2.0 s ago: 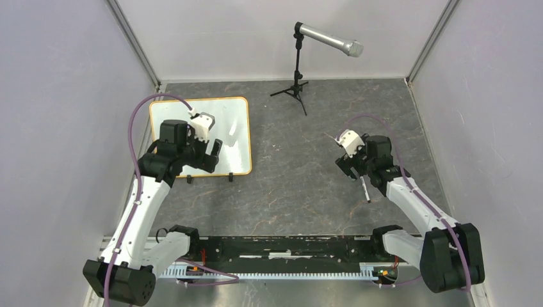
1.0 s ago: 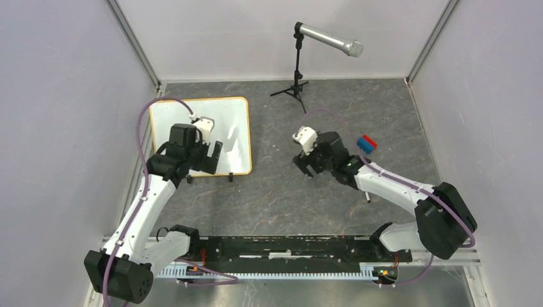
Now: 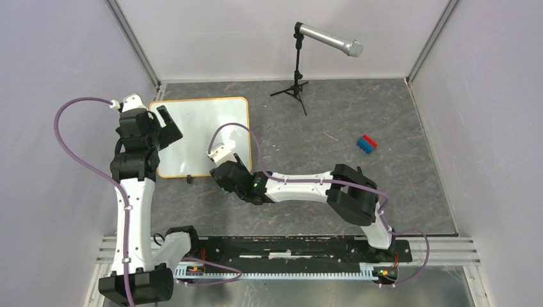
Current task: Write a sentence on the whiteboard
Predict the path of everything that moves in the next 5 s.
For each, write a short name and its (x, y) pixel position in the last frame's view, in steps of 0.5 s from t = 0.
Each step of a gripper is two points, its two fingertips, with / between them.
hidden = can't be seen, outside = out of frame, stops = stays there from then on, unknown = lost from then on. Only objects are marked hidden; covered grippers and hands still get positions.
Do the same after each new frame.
yellow-framed whiteboard: (201, 137) (201, 137) (204, 137) (221, 139) (254, 140) (271, 141) stops
white marker pen: (363, 184) (363, 184) (363, 184) hidden (363, 184) (363, 184) (363, 184) (363, 184) (356, 176) (338, 154) (310, 172)
black marker cap: (360, 171) (360, 171) (360, 171) hidden (360, 171) (360, 171) hidden hidden hidden (320, 141) (298, 167)
robot's left gripper: (149, 140)/(174, 128) (148, 140)/(172, 127) (148, 140)/(172, 127) (149, 139)/(173, 127) (154, 138)/(178, 126) (157, 138)/(180, 126) (169, 136)/(192, 129) (174, 136)/(198, 131) (177, 136)/(200, 132) (213, 134)/(231, 146) (248, 155)/(251, 181)
robot's right gripper: (224, 178)/(236, 169) (226, 184)/(237, 177) (232, 175)/(237, 172) (254, 168)/(255, 167) (299, 172)/(300, 171) (302, 178)/(317, 171) (320, 179)/(335, 161) (361, 187)/(373, 174) (364, 182)/(364, 182) (346, 154)/(346, 154) (305, 175)/(305, 175)

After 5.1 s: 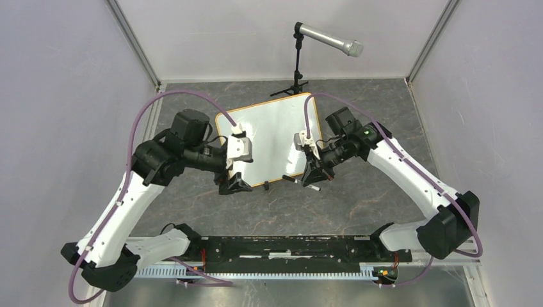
white marker pen: (301, 182) (295, 193) (292, 188) (289, 181) (281, 171) (274, 158) (273, 155) (274, 152) (274, 151) (275, 151) (280, 146)
black marker cap: (288, 178) (283, 187) hidden hidden hidden (258, 161) (257, 158) stops
robot's left gripper: (254, 162)/(254, 188) (271, 175)/(266, 198) (282, 183)/(276, 199) (280, 190)/(279, 193) (268, 168)/(269, 170) (261, 161)/(262, 163) (260, 164)/(260, 165) (260, 160)/(261, 162) stops
robot's right gripper: (301, 182)/(301, 182) (293, 192)/(293, 192) (291, 196)/(291, 196) (293, 200)/(289, 193) (294, 179)/(295, 152) (286, 153)/(288, 128) (283, 149)/(279, 133) (279, 153)/(277, 144) (276, 155)/(275, 147) (275, 152)/(275, 148) (277, 149)/(276, 148)

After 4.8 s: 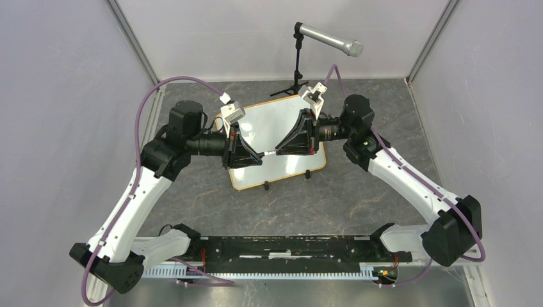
yellow-framed whiteboard: (271, 141) (271, 141) (271, 141) (271, 141) (271, 141) (271, 141) (271, 141) (271, 141) (271, 141) (275, 141) (282, 141)
white marker pen: (276, 152) (289, 133) (311, 128) (313, 142) (314, 149) (314, 153) (314, 153) (315, 154) stops
black marker cap: (260, 154) (252, 154) (217, 142) hidden hidden (189, 188) (194, 191) stops
robot's left gripper: (261, 159)/(262, 160) (254, 158)/(255, 160) (214, 144)/(216, 145) (182, 170)/(184, 171) (188, 179)/(189, 180) (187, 183)/(193, 186) (187, 176)/(200, 183) (196, 121)/(208, 128) (219, 118)/(227, 118) (232, 120)/(234, 120) (244, 126)/(244, 126)
robot's right gripper: (276, 150)/(275, 149) (296, 133)/(296, 132) (318, 127)/(318, 126) (319, 141)/(319, 139) (320, 147)/(320, 146) (320, 151)/(320, 150) (319, 151)/(320, 150) (320, 152)/(320, 151) stops

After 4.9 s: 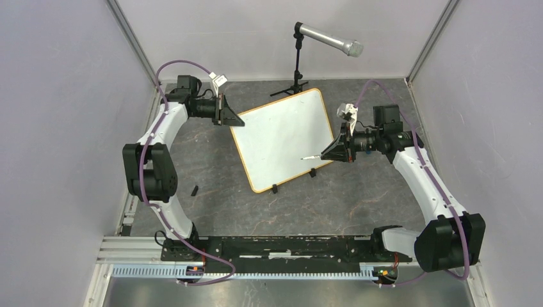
yellow-framed whiteboard: (283, 140) (280, 144) (276, 146) (276, 146) (276, 146) (276, 146) (276, 146) (276, 146) (275, 157) (276, 160) (277, 163)
white marker pen: (316, 157) (316, 158) (316, 158) (338, 144) (357, 132) (360, 131) (358, 132) (358, 132) (357, 137) (357, 133) (355, 128)
robot's left gripper: (244, 124)/(244, 124) (237, 134)/(237, 134) (229, 139)/(232, 140) (218, 106)/(231, 124) (274, 182)/(268, 198) (290, 191)/(283, 201) (281, 193)/(276, 199) (280, 195)/(278, 198) (284, 211)/(281, 212) (283, 213)/(271, 221) (287, 158)/(287, 184)
robot's right gripper: (321, 155)/(322, 154) (322, 156)/(322, 155) (322, 156)/(322, 155) (343, 138)/(343, 137) (360, 131)/(361, 130) (363, 131)/(364, 131) (362, 132)/(363, 131) (361, 132)/(362, 132) (360, 136)/(361, 136) (360, 139)/(361, 138) (358, 126)/(359, 126)

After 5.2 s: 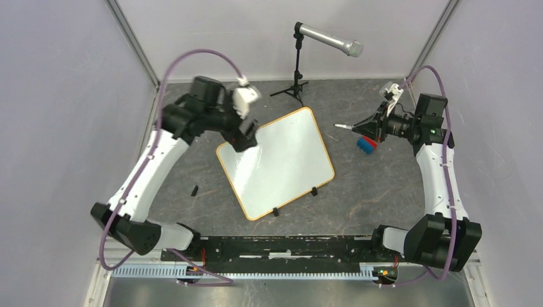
yellow-framed whiteboard: (277, 163) (277, 163) (277, 163) (277, 163) (282, 163) (290, 168) (290, 172) (286, 173) stops
white marker pen: (351, 128) (339, 137) (332, 147) (323, 153) (311, 158) (302, 162) (298, 164) (298, 165) (297, 166) (292, 165) (276, 162)
robot's left gripper: (245, 125)/(258, 144) (197, 133)/(218, 137) (210, 133)/(226, 135) (239, 127)/(247, 128) (259, 134)/(259, 134) (272, 141)/(272, 141) (270, 144)/(270, 144) (265, 145)/(265, 145) (263, 146)/(263, 146) (242, 134)/(249, 138) (227, 147)/(237, 150)
robot's right gripper: (353, 127)/(354, 126) (342, 137)/(342, 135) (338, 147)/(338, 146) (326, 150)/(327, 149) (316, 158)/(317, 156) (303, 162)/(303, 160) (303, 162)/(303, 161) (301, 164)/(301, 162) (300, 164)/(300, 163) (296, 164)/(296, 163) (278, 160)/(278, 158)

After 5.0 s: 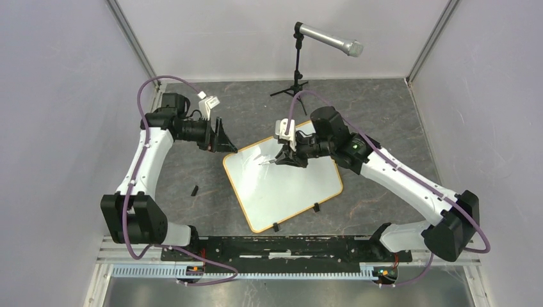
white marker pen: (274, 161) (261, 167) (260, 170) (261, 172) (257, 170) (252, 166) (251, 164) (250, 161) stops
robot's right gripper: (276, 160)/(276, 158) (263, 166)/(263, 164) (263, 171)/(263, 170) (264, 172)/(264, 170) (261, 168)/(260, 167) (253, 166)/(253, 164) (253, 162)/(253, 160) (252, 161)/(252, 159) stops

